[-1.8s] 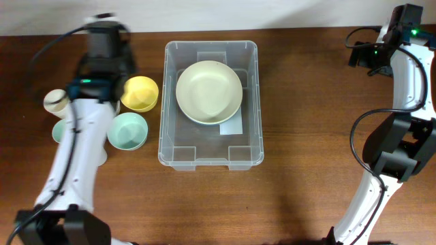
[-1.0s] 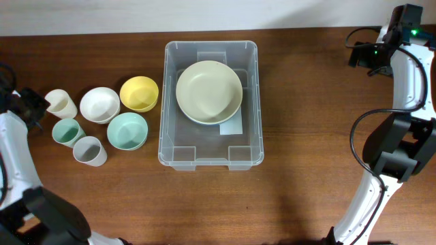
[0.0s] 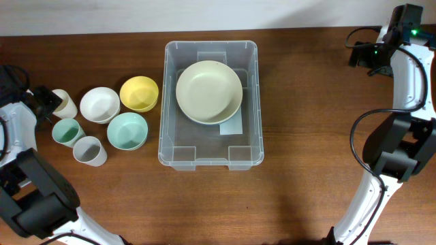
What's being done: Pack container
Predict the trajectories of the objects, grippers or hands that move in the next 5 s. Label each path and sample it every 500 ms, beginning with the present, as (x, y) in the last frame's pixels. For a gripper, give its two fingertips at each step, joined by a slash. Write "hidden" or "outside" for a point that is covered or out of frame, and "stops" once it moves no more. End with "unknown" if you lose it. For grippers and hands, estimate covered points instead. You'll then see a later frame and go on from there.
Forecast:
cream cup: (61, 104) (62, 104) (64, 105) (40, 75) (151, 39) (222, 101) (233, 123) (235, 127) (238, 131) stops
robot's left gripper: (40, 117)/(55, 101) (44, 120)/(59, 104) (51, 112)/(53, 111) (28, 83)/(28, 83) (146, 41)/(147, 41) (221, 99)/(221, 99) (222, 115)/(222, 115) (224, 119)/(224, 119) (225, 116)/(239, 123) (187, 55)/(210, 62) (64, 70)/(95, 63)

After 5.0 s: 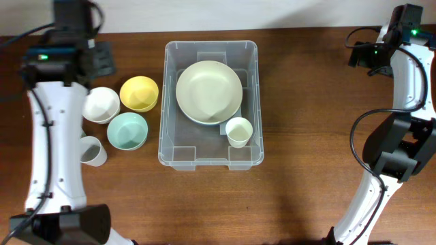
white bowl: (100, 105) (100, 105) (100, 105) (100, 105) (100, 105) (100, 105) (100, 103) (97, 89) (93, 62) (155, 65) (201, 69)
robot's left gripper: (64, 70)/(95, 63) (33, 92)/(61, 78) (83, 89)/(105, 80) (82, 82)/(104, 75) (66, 87)/(88, 82) (82, 96)/(94, 94) (91, 102)/(96, 102) (85, 98)/(86, 98) (69, 62)/(69, 62) (151, 63)/(151, 63) (193, 69)/(193, 69)

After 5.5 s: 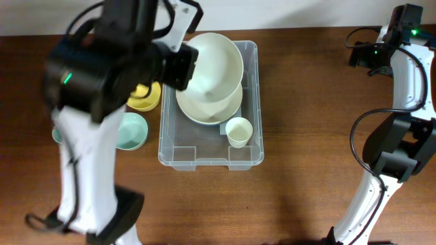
white bowl: (209, 68) (191, 63) (197, 78) (198, 96) (199, 114) (203, 125) (203, 124) (200, 129) (197, 134) (194, 139) (191, 143)
robot's left gripper: (191, 58)/(191, 58) (167, 57)/(168, 57) (177, 69)/(177, 69) (177, 91)/(177, 91) (180, 114)/(180, 114) (185, 125)/(185, 125) (184, 123)/(184, 123) (181, 126)/(181, 126) (179, 133)/(179, 133) (175, 138)/(182, 139) (164, 107)/(171, 108)

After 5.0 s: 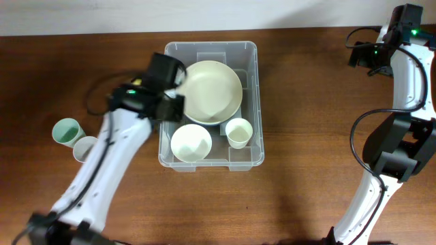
yellow bowl: (142, 93) (142, 93) (142, 93) (142, 93) (142, 93) (141, 93) (140, 93) (126, 71) (181, 93) (199, 123) (197, 133)
robot's left gripper: (164, 107)/(171, 108) (88, 81)/(110, 72) (115, 92)/(131, 84) (121, 102)/(136, 94) (125, 107)/(135, 102) (128, 104)/(131, 103) (128, 100)/(128, 100) (110, 78)/(110, 78) (165, 96)/(165, 96) (183, 126)/(183, 126) (177, 130)/(177, 130)

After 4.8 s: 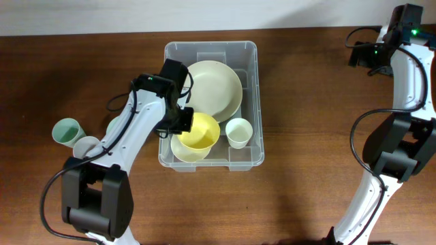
yellow bowl: (198, 133) (194, 134) (192, 140) stops
mint green bowl: (127, 133) (127, 133) (127, 133) (127, 133) (127, 133) (127, 133) (127, 133) (127, 133) (126, 130) (125, 122) (125, 119)
robot's left gripper: (180, 130)/(180, 130) (176, 131)/(176, 131) (169, 125)/(178, 126) (134, 110)/(144, 108) (110, 110)/(118, 107) (118, 122)/(125, 119) (115, 125)/(124, 121) (125, 128)/(125, 127) (125, 113)/(125, 113) (115, 90)/(115, 90) (112, 101)/(112, 101)

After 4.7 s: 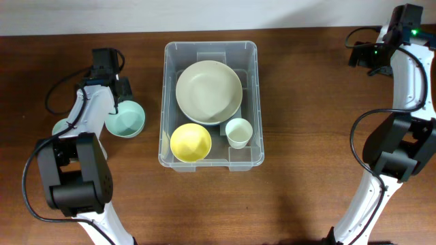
mint green bowl: (125, 119) (125, 119) (125, 119) (124, 113) (123, 103) (123, 103) (123, 103) (123, 103) (123, 94) (132, 70) (170, 66)
robot's left gripper: (114, 95)/(114, 95) (114, 105)/(114, 105) (123, 109)/(123, 109) (128, 106)/(128, 106) (116, 85)/(116, 85) (104, 87)/(114, 85) (86, 96)/(104, 89) (104, 107)/(117, 102) (110, 101)/(110, 101) (121, 72)/(121, 72) (171, 69)/(171, 69)

